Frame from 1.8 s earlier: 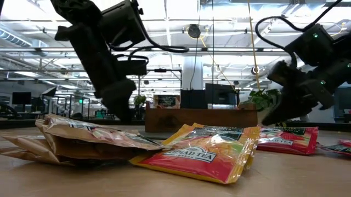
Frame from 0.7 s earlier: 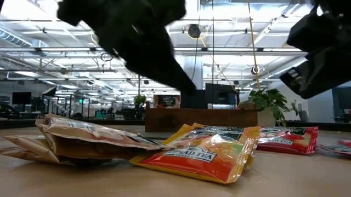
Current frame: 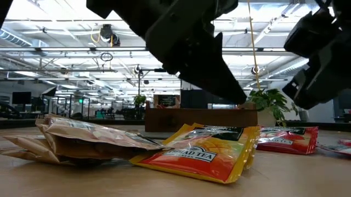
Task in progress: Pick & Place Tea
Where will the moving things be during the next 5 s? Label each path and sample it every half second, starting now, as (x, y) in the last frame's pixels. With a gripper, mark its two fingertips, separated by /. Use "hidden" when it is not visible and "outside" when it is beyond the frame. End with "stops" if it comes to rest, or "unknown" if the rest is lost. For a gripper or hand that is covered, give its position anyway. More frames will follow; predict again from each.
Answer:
red strawberry tea packet: (284, 139) (284, 139) (284, 139) (285, 139) (287, 139) (290, 139) (290, 135) (278, 111) (258, 95) (237, 92) (230, 102)
left gripper: (241, 104)/(245, 100) (253, 128)/(256, 124) (260, 130)/(263, 126) (265, 134)/(269, 129) (271, 138)/(274, 132) (276, 141)/(280, 136) (277, 143)/(281, 138) (246, 127)/(251, 122) (218, 117)/(223, 113) (206, 118)/(211, 113) (201, 119)/(206, 114)
right gripper: (305, 109)/(288, 97) (309, 126)/(290, 113) (323, 135)/(297, 123) (320, 134)/(294, 121) (311, 133)/(293, 121) (302, 131)/(292, 123) (295, 125)/(289, 118) (283, 95)/(278, 90) (263, 80)/(259, 76) (241, 82)/(238, 80) (234, 87)/(231, 85)

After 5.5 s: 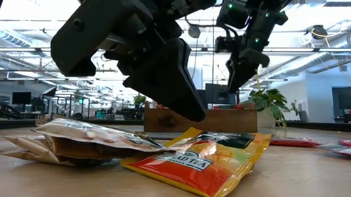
yellow mango tea packet: (200, 158) (200, 159) (200, 159) (230, 149) (239, 147) (243, 146) (247, 146) (249, 146) (247, 152) (244, 152) (234, 154)
yellow mango tea packet: (210, 151) (210, 151) (210, 151) (225, 144) (233, 141) (239, 138) (244, 135) (247, 119) (229, 84) (209, 80) (206, 89)
tan vanilla tea packet: (101, 137) (101, 137) (100, 137) (121, 141) (133, 147) (140, 149) (147, 151) (151, 152) (151, 152) (149, 152) (144, 151)
left gripper: (199, 121)/(204, 116) (188, 118)/(194, 112) (179, 152)/(189, 144) (218, 153)/(225, 147) (227, 151)/(234, 145) (231, 151)/(237, 145) (235, 150)/(241, 144) (238, 150)/(243, 144) (238, 150)/(243, 144) (224, 124)/(230, 119) (190, 60)/(196, 54)
right gripper: (231, 94)/(227, 91) (238, 85)/(230, 81) (250, 95)/(235, 88) (240, 122)/(230, 104) (245, 131)/(234, 111) (251, 130)/(232, 112) (257, 129)/(231, 114) (259, 113)/(233, 101) (241, 78)/(231, 70) (217, 77)/(213, 72) (214, 87)/(210, 83)

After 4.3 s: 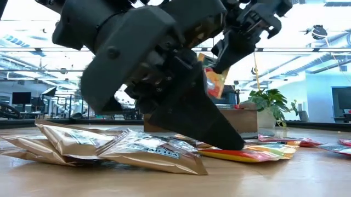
yellow mango tea packet: (247, 152) (238, 154) (232, 155) (232, 155) (232, 155) (232, 155) (232, 155) (232, 155) (235, 155) (239, 156) (242, 156)
yellow mango tea packet: (210, 77) (207, 86) (203, 89) (199, 93) (199, 106) (197, 106) (198, 114) stops
yellow mango tea packet: (200, 144) (197, 144) (196, 144) (196, 144) (196, 144) (196, 144) (196, 144) (196, 144) (191, 143) (187, 142) (184, 141)
tan vanilla tea packet: (151, 152) (146, 151) (143, 150) (143, 150) (143, 150) (143, 150) (143, 150) (143, 150) (156, 151) (169, 151) (181, 151)
tan vanilla tea packet: (82, 142) (82, 142) (81, 142) (81, 142) (81, 142) (81, 142) (81, 142) (81, 142) (92, 146) (103, 149) (113, 152)
left gripper: (237, 150)/(243, 144) (204, 86)/(210, 80) (166, 41)/(172, 34) (138, 37)/(145, 30) (133, 47)/(140, 39) (132, 48)/(139, 41) (133, 71)/(142, 60) (99, 109)/(109, 99) (112, 130)/(123, 118) (126, 150)/(138, 137) (138, 167)/(150, 152)
right gripper: (218, 73)/(213, 68) (215, 83)/(211, 79) (210, 86)/(207, 83) (206, 91)/(202, 87) (203, 107)/(197, 102) (201, 106)/(197, 102) (199, 60)/(196, 57) (207, 71)/(191, 63) (211, 92)/(195, 88) (215, 114)/(198, 113) (218, 131)/(201, 133)

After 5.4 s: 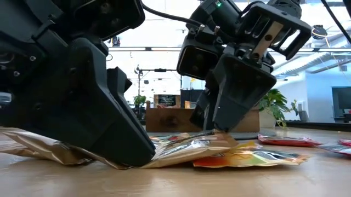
tan vanilla tea packet: (184, 149) (183, 126) (183, 103) (178, 103) (173, 103) (168, 102) (167, 107) stops
left gripper: (143, 165)/(154, 151) (128, 138)/(140, 126) (112, 110)/(126, 100) (108, 115)/(122, 105) (103, 120)/(118, 110) (99, 125)/(114, 115) (99, 126)/(114, 115) (100, 126)/(115, 115) (159, 105)/(167, 97) (230, 111)/(235, 106) (285, 128)/(289, 123)
right gripper: (220, 131)/(206, 131) (215, 109)/(202, 105) (209, 87)/(199, 80) (199, 91)/(192, 85) (190, 95)/(184, 91) (180, 99)/(177, 96) (175, 94)/(172, 90) (195, 55)/(192, 53) (262, 56)/(250, 52) (287, 91)/(276, 85) (296, 125)/(288, 116)

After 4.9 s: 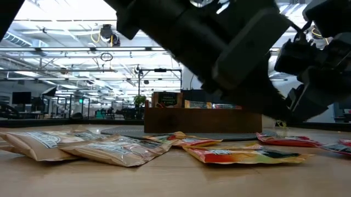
red strawberry tea packet: (288, 141) (290, 139) (285, 132) (274, 117) (242, 78) (234, 91) (232, 105) (228, 112) (226, 114) stops
left gripper: (287, 123)/(291, 118) (279, 146)/(285, 140) (274, 145)/(280, 139) (262, 135)/(268, 130) (223, 99)/(228, 94) (208, 103)/(214, 97) (203, 106)/(209, 101) (184, 112)/(189, 107) (173, 119)/(179, 114) (167, 126)/(173, 121) (143, 133)/(149, 128)
right gripper: (296, 123)/(287, 115) (298, 135)/(290, 120) (291, 128)/(284, 118) (279, 113)/(274, 106) (252, 73)/(249, 69) (242, 87)/(239, 84) (238, 100)/(235, 97) (234, 89)/(230, 86) (225, 87)/(219, 84) (212, 100)/(203, 96) (195, 120)/(189, 113)

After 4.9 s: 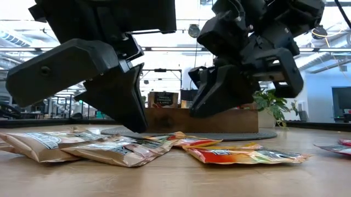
yellow mango tea packet: (246, 155) (246, 155) (246, 155) (247, 156) (247, 156) (250, 157) (254, 158) (257, 159) stops
yellow mango tea packet: (184, 141) (177, 140) (184, 141) (200, 144) (209, 145) (207, 145) (202, 144) (197, 144) (201, 142) (208, 142) (209, 141)
tan vanilla tea packet: (118, 150) (118, 150) (118, 150) (118, 150) (118, 150) (118, 151) (119, 151) (119, 151) (123, 150) (143, 150) (149, 150)
left gripper: (140, 133)/(146, 128) (152, 131)/(158, 126) (159, 134)/(164, 130) (162, 142)/(168, 137) (174, 141)/(179, 137) (181, 137)/(186, 132) (185, 133)/(191, 128) (189, 129)/(195, 123) (189, 143)/(195, 137) (196, 146)/(201, 140) (197, 146)/(203, 140)
right gripper: (196, 117)/(190, 110) (188, 132)/(182, 125) (189, 139)/(183, 133) (196, 141)/(190, 135) (199, 142)/(194, 136) (202, 133)/(197, 127) (206, 121)/(200, 116) (209, 109)/(203, 105) (211, 125)/(207, 121) (214, 134)/(209, 130) (224, 135)/(219, 130)

